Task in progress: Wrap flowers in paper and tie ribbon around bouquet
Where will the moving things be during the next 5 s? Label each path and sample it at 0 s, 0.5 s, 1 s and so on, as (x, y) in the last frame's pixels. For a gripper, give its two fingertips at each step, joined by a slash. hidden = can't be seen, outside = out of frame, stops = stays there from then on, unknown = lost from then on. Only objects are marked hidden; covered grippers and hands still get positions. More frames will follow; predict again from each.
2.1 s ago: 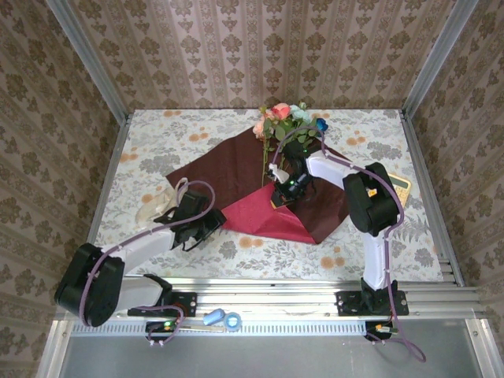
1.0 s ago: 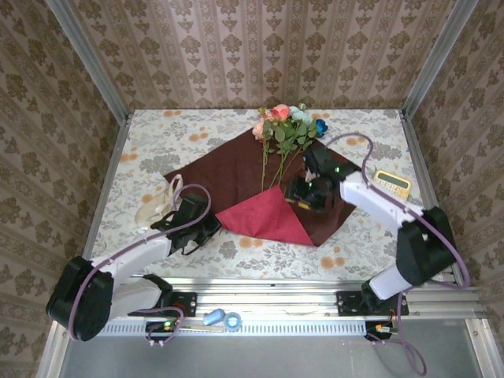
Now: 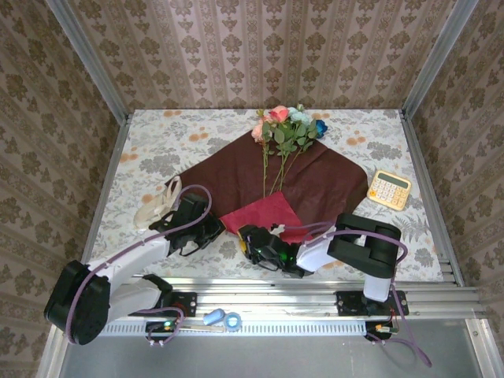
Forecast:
red and maroon wrapping paper: (272, 186) (273, 185) (275, 184) (275, 184) (276, 183) (276, 182) (282, 182) (292, 184) (299, 186) stops
robot's left gripper: (223, 229)/(224, 228) (220, 228)/(220, 228) (222, 235)/(232, 225) (231, 231)/(231, 231) (230, 230)/(230, 230) (236, 226)/(236, 225) (244, 222)/(244, 222) (255, 223)/(256, 223) (272, 227)/(272, 228) (275, 227)/(279, 229) (274, 233)/(277, 236)
robot's right gripper: (240, 230)/(242, 239) (250, 230)/(250, 230) (250, 230)/(250, 230) (249, 226)/(250, 234) (254, 215)/(254, 215) (251, 228)/(251, 228) (252, 220)/(257, 224) (279, 224)/(279, 224) (275, 223)/(275, 223) (279, 219)/(284, 225) (292, 171)/(302, 182)

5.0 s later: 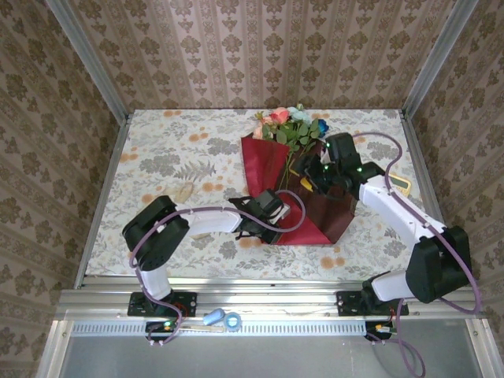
robot's left gripper: (274, 233)/(277, 236) (274, 234)/(277, 236) (267, 230)/(279, 238) (244, 227)/(256, 225) (252, 230)/(262, 227) (252, 228)/(261, 225) (256, 226)/(262, 223) (262, 224)/(262, 224) (265, 221)/(266, 221) stops
robot's right gripper: (292, 170)/(301, 181) (280, 171)/(296, 180) (291, 183)/(291, 183) (302, 190)/(302, 190) (306, 195)/(306, 195) (306, 193)/(307, 193) (308, 195)/(308, 195) (304, 193)/(315, 195) (280, 231)/(290, 245) (265, 228)/(268, 243) (267, 228)/(267, 234)

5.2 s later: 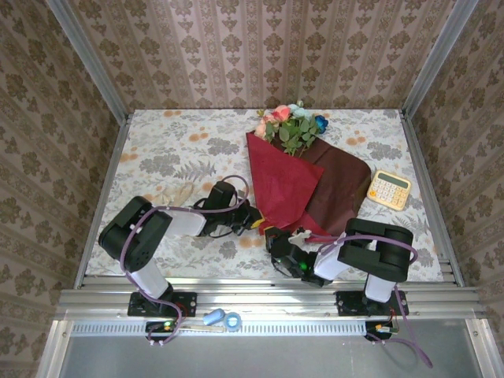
robot's left gripper: (263, 219)/(264, 219) (259, 224)/(265, 216) (265, 222)/(266, 222) (264, 216)/(267, 213) (261, 202)/(264, 197) (259, 197)/(261, 194) (258, 187)/(258, 187) (251, 174)/(252, 171) (250, 163)/(250, 162) (244, 151)/(246, 147) (238, 150)/(242, 142)

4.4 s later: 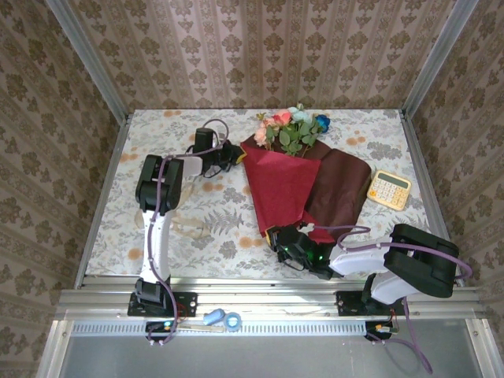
red and maroon wrapping paper: (302, 187) (301, 190) (300, 192) (300, 193) (299, 192) (295, 189) (291, 185) (287, 182) (276, 186) (271, 183) (269, 187)
bunch of artificial flowers: (291, 142) (291, 142) (291, 143) (291, 143) (290, 142) (289, 142) (288, 141) (287, 141) (286, 143) (282, 141) (280, 142)
robot's left gripper: (245, 154)/(245, 153) (242, 149)/(244, 145) (255, 186)/(260, 180) (282, 219)/(287, 215) (283, 223)/(287, 220) (282, 223)/(286, 220) (282, 224)/(285, 222) (283, 224)/(286, 222) (275, 227)/(278, 224) (258, 226)/(258, 225) (242, 217)/(246, 212)
robot's right gripper: (267, 232)/(267, 232) (265, 233)/(265, 233) (277, 212)/(286, 229) (351, 207)/(361, 218) (345, 219)/(353, 227) (345, 221)/(346, 221) (329, 188)/(329, 188) (317, 188)/(317, 188) (285, 190)/(286, 190) (262, 190)/(262, 190) (248, 203)/(248, 203)

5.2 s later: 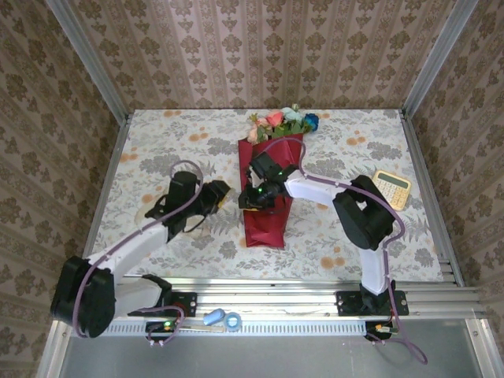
red and maroon wrapping paper: (269, 188) (269, 189) (269, 190) (269, 190) (267, 189) (257, 187) (255, 187) stops
robot's left gripper: (226, 196)/(230, 189) (234, 179)/(243, 170) (241, 173)/(252, 163) (244, 165)/(260, 155) (248, 170)/(249, 170) (241, 163)/(241, 163) (238, 163)/(241, 162) (232, 176)/(241, 170) (244, 225)/(249, 222) stops
robot's right gripper: (241, 207)/(246, 208) (233, 213)/(244, 216) (233, 215)/(244, 217) (233, 215)/(245, 217) (234, 214)/(247, 215) (257, 200)/(266, 203) (260, 221)/(265, 223) (260, 223)/(266, 225) (259, 217)/(268, 221) (273, 204)/(282, 210) (269, 212)/(269, 212)

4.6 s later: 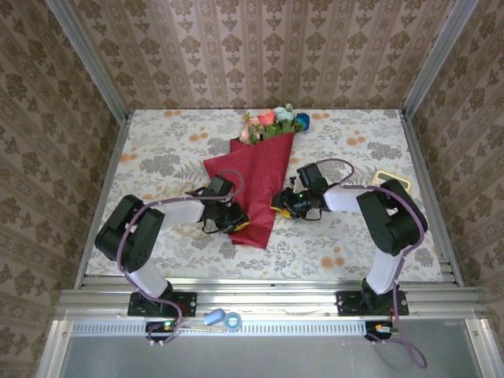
bunch of artificial flowers: (270, 142) (271, 142) (271, 142) (272, 142) (265, 140) (260, 140) (257, 139) (258, 139) (261, 140) stops
robot's right gripper: (271, 206)/(278, 211) (269, 211)/(269, 211) (265, 201)/(270, 205) (269, 187)/(273, 192) (275, 168)/(275, 168) (277, 157)/(277, 157) (278, 145)/(279, 146) (266, 167)/(272, 177) (261, 203)/(267, 210) (264, 223)/(267, 226) (260, 236)/(262, 238)

